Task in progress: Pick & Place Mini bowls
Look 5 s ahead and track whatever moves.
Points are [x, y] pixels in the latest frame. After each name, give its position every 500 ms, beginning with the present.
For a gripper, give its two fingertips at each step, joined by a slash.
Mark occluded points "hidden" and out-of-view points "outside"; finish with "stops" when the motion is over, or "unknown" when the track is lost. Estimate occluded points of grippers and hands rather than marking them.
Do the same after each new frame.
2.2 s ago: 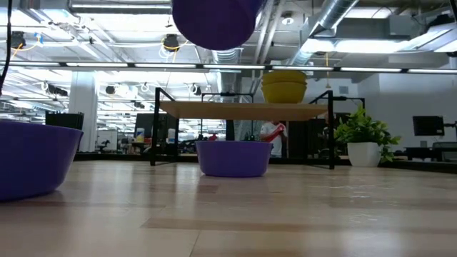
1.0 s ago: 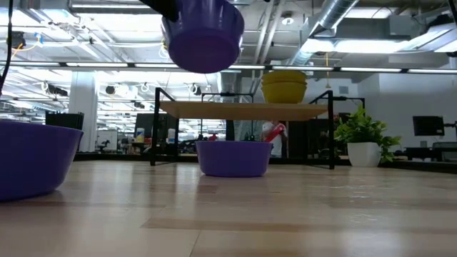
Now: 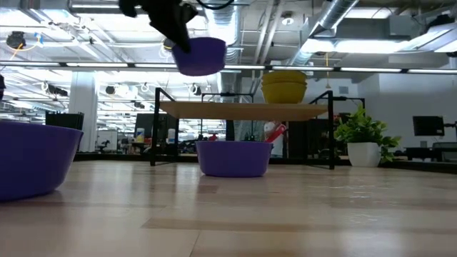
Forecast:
purple mini bowl: [199, 56] [209, 78] [214, 92] [213, 96] stops
robot's left gripper: [192, 51]/[192, 51] [210, 70]/[210, 70] [218, 85]/[218, 85] [211, 90]/[211, 90] [212, 97]/[211, 97] [214, 88]/[213, 89] [213, 34]/[213, 33] outside outside outside outside
robot's right gripper: outside/[333, 3] outside outside/[356, 12] outside/[362, 12] outside/[359, 8] outside/[353, 13] stops

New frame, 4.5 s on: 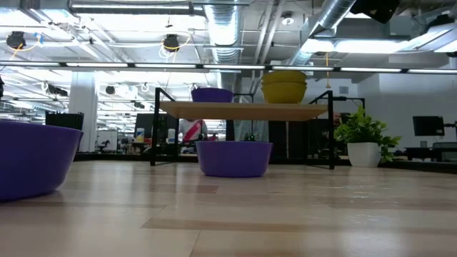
robot's left gripper: outside outside outside outside [117, 15]/[115, 3] [13, 76]/outside outside outside outside outside outside
robot's right gripper: outside/[354, 13] outside/[354, 12] outside/[353, 11] outside outside outside outside outside/[348, 1] outside/[376, 4] outside/[369, 17] outside/[369, 17]

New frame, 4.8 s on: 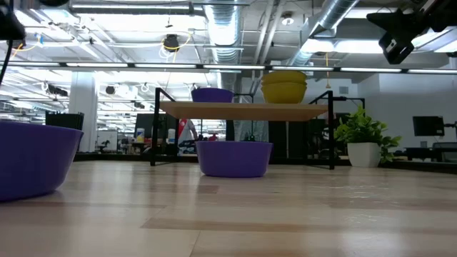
purple mini bowl: [11, 159] [11, 159] [11, 159] [11, 159] hidden hidden hidden [224, 8] [226, 2] [226, 5] [219, 19]
robot's left gripper: outside outside outside outside [15, 20]/[14, 19] outside outside outside outside [232, 3]/[232, 3] [223, 17]/[223, 17]

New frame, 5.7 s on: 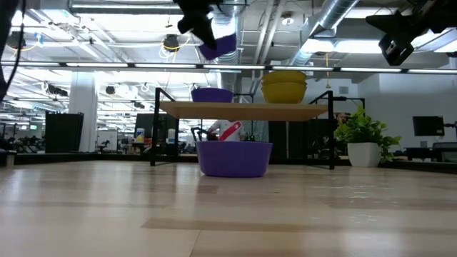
purple mini bowl: [218, 46] [212, 72] [212, 82] [212, 86] [212, 87] [212, 94] stops
robot's left gripper: [217, 45]/[217, 45] [210, 74]/[210, 74] [209, 77]/[209, 77] [209, 86]/[209, 86] [208, 85]/[208, 85] [210, 83]/[208, 84] [217, 44]/[214, 43] [215, 23]/[207, 17] [191, 54]/[176, 48] [224, 85]/[205, 82] [227, 131]/[211, 132]

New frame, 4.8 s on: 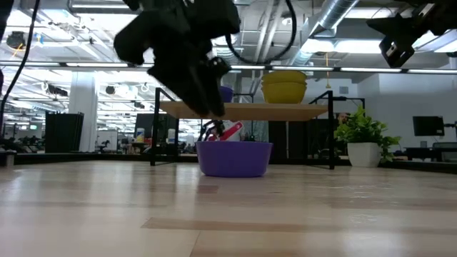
purple mini bowl: [234, 158] [234, 158] [233, 158] [228, 158] [232, 51] hidden hidden [219, 12] [211, 24] [209, 41] [211, 61]
robot's left gripper: [229, 113]/[214, 112] [227, 145]/[212, 147] [223, 154]/[212, 157] [223, 153]/[223, 153] [238, 65]/[238, 65] outside outside [223, 4]/[223, 4] [219, 19]/[219, 19] [217, 40]/[217, 40] [218, 67]/[218, 67]

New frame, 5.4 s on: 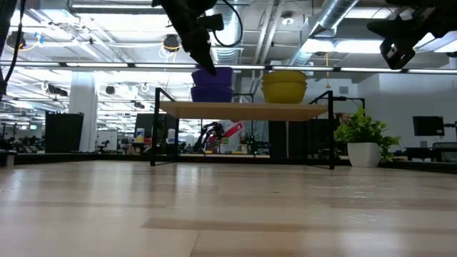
purple mini bowl: [212, 77] [213, 81] [212, 84] [212, 87] [212, 91] stops
robot's left gripper: [216, 73]/[216, 73] [216, 78]/[216, 78] [217, 80]/[217, 80] [219, 75]/[219, 76] [214, 25]/[215, 23] outside [186, 10]/[186, 0] [155, 22]/[154, 10] [118, 7]/outside [126, 28]/[118, 16] [126, 42]/[118, 31]
robot's right gripper: [386, 3]/[369, 27] [386, 3]/[369, 27] [386, 3]/[369, 27] [386, 3]/[369, 27] [386, 3]/[369, 27] [386, 3]/[369, 27] [386, 3]/[369, 27] [386, 1]/[369, 25] outside outside/[387, 5] outside/[398, 0]

